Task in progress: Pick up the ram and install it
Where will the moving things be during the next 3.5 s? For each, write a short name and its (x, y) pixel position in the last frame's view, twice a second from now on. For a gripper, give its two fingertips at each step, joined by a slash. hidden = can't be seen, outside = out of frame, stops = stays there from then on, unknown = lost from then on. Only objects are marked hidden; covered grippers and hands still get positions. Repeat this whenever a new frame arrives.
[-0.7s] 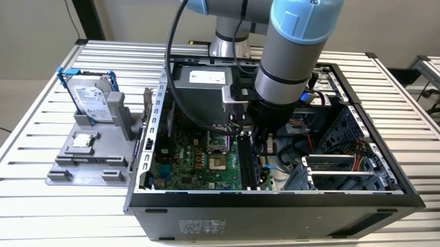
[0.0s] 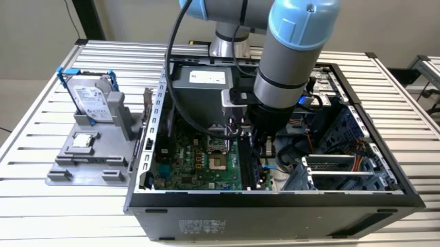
gripper: (255, 155)/(255, 155) (255, 155)/(255, 155) (256, 151)/(256, 151) (258, 145)/(258, 145) (260, 141)/(260, 141) (262, 135)/(262, 135) (263, 132)/(263, 132) (263, 132)/(263, 132)

